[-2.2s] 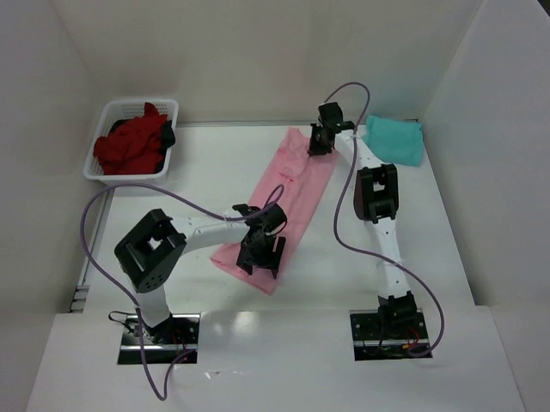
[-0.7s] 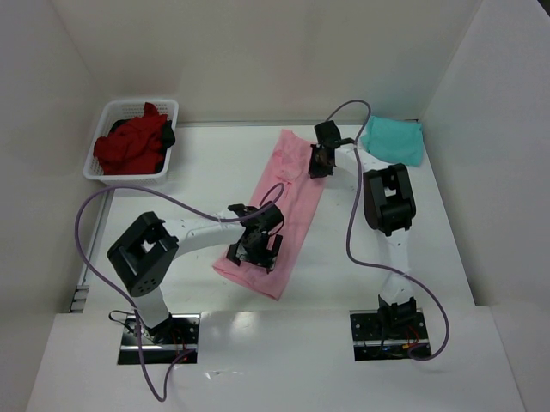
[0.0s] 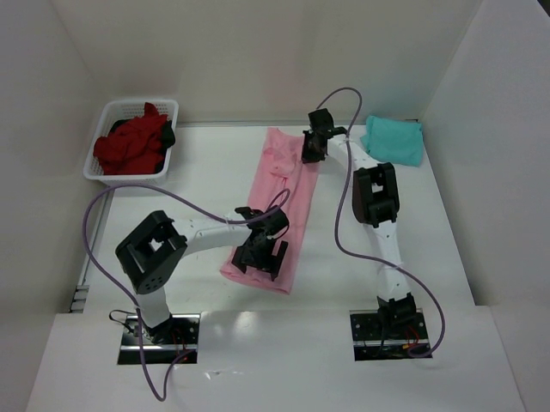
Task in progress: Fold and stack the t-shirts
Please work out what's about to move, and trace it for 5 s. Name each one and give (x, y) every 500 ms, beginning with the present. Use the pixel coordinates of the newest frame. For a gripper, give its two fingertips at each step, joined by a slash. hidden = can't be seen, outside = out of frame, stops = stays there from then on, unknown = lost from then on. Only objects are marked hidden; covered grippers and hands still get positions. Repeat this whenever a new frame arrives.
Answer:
robot's left gripper: (247, 272)/(273, 279) (265, 276)/(292, 280) (269, 249)/(296, 251) (240, 248)/(267, 245) (241, 239)/(263, 237) (235, 222)/(261, 217) (220, 215)/(245, 207) (220, 216)/(244, 208) (219, 220)/(242, 211) stops
robot's right gripper: (303, 162)/(303, 162) (294, 158)/(294, 158) (287, 145)/(309, 147) (275, 148)/(297, 149) (272, 149)/(290, 149) (275, 147)/(288, 147) (255, 162)/(272, 161) (257, 147)/(273, 146) (266, 156)/(270, 156) (256, 162)/(256, 162) (262, 168)/(270, 167)

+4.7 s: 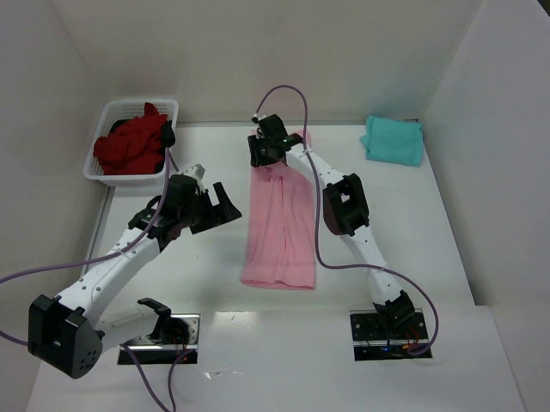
robot's left gripper: (216, 222)/(240, 214) (216, 224)/(239, 215) (219, 225)/(241, 217) (220, 225)/(242, 218) (220, 225)/(243, 217) (221, 226)/(244, 219) (239, 209)/(259, 208) (263, 236)/(278, 241) (259, 246)/(277, 251) (260, 250)/(280, 256) (253, 238)/(279, 241)
robot's right gripper: (252, 165)/(261, 163) (265, 172)/(274, 170) (262, 165)/(274, 163) (276, 175)/(283, 174) (276, 179)/(276, 179) (263, 186)/(282, 183) (314, 137)/(318, 138) (296, 147)/(297, 147) (301, 147)/(301, 147) (303, 142)/(303, 142) (299, 135)/(323, 139)

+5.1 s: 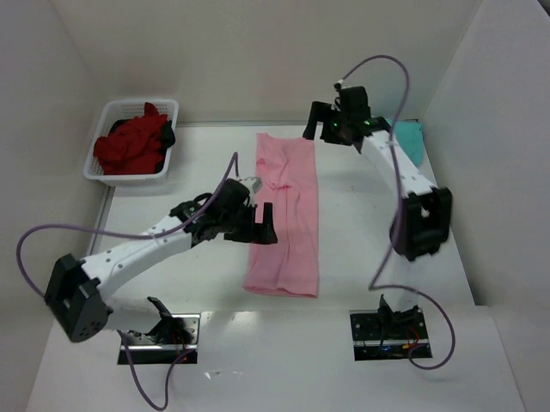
pink t-shirt: (284, 217) (284, 217) (284, 217) (284, 217) (284, 217) (284, 217) (284, 217) (285, 204) (286, 191) (286, 186) (286, 183)
robot's left gripper: (250, 238)/(276, 240) (234, 263)/(260, 257) (236, 272)/(262, 267) (234, 278)/(260, 275) (238, 280)/(260, 277) (241, 284)/(255, 283) (247, 289)/(247, 289) (259, 268)/(259, 268) (251, 227)/(251, 227) (254, 199)/(254, 199) (256, 188)/(256, 188)
robot's right gripper: (304, 136)/(329, 140) (308, 240)/(333, 248) (312, 271)/(335, 283) (306, 290)/(329, 298) (303, 286)/(322, 293) (306, 287)/(315, 290) (308, 288)/(308, 288) (299, 263)/(299, 263) (313, 217)/(313, 217) (312, 194)/(312, 194) (311, 183)/(311, 183)

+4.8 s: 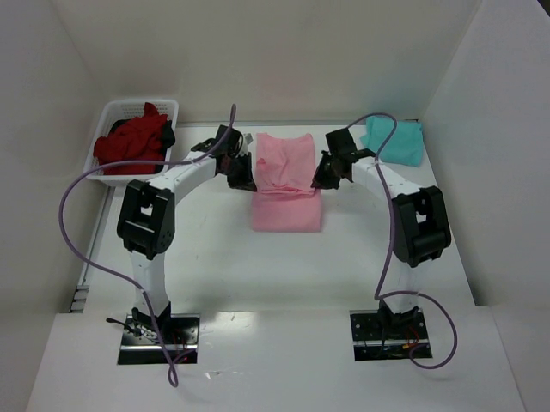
robot's left gripper: (255, 190)/(255, 190) (255, 189)/(255, 189) (255, 184)/(256, 184) (243, 178)/(260, 174) (259, 175)/(259, 175) (268, 196)/(268, 196) (263, 187)/(263, 187) (256, 174)/(256, 174) (249, 169)/(257, 168) (239, 189)/(260, 188) (242, 228)/(263, 225)
robot's right gripper: (313, 186)/(313, 186) (310, 184)/(310, 184) (311, 181)/(313, 182) (304, 169)/(319, 177) (309, 167)/(309, 167) (305, 186)/(305, 186) (304, 184)/(304, 184) (304, 182)/(304, 182) (316, 159)/(318, 159) (317, 172)/(339, 180) (306, 213)/(329, 219)

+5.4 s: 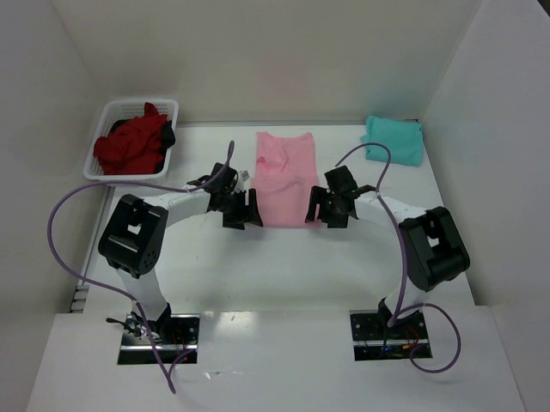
pink t-shirt: (286, 181) (286, 181) (286, 181) (284, 182) (279, 185) (276, 188) (275, 183) (273, 178) stops
robot's left gripper: (245, 228)/(262, 225) (248, 223)/(261, 220) (252, 222)/(258, 221) (255, 220)/(255, 220) (253, 219)/(253, 219) (249, 189)/(249, 189) (247, 166)/(247, 166) (247, 167)/(247, 167) (233, 160)/(250, 152) (254, 145)/(254, 145) (260, 166)/(260, 166)
robot's right gripper: (307, 221)/(327, 225) (311, 223)/(325, 226) (315, 224)/(319, 225) (315, 225)/(315, 225) (316, 213)/(316, 213) (313, 187)/(313, 187) (306, 157)/(306, 157) (301, 165)/(301, 165) (293, 147)/(312, 153) (293, 146)/(293, 146) (289, 160)/(289, 160)

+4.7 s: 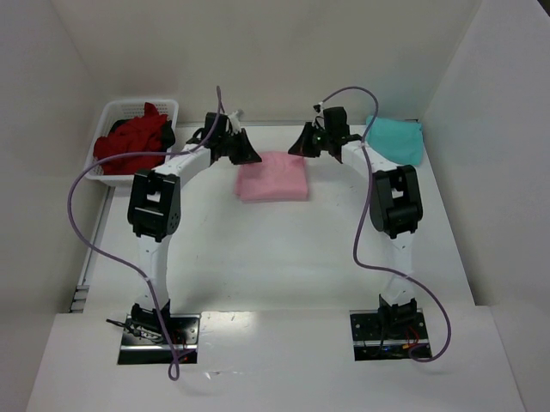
robot's left gripper: (261, 160)/(261, 160) (258, 166)/(258, 166) (247, 161)/(247, 161) (251, 146)/(255, 144) (254, 152)/(254, 152) (248, 150)/(249, 150) (242, 152)/(251, 148) (228, 171)/(247, 163) (230, 185)/(249, 177) (235, 179)/(252, 172) (237, 178)/(254, 171)
robot's right gripper: (289, 152)/(289, 152) (291, 167)/(291, 167) (301, 170)/(301, 170) (298, 139)/(298, 139) (295, 157)/(295, 157) (296, 157)/(296, 157) (298, 145)/(298, 145) (307, 169)/(307, 169) (295, 173)/(295, 173) (326, 164)/(326, 164) (287, 154)/(287, 154)

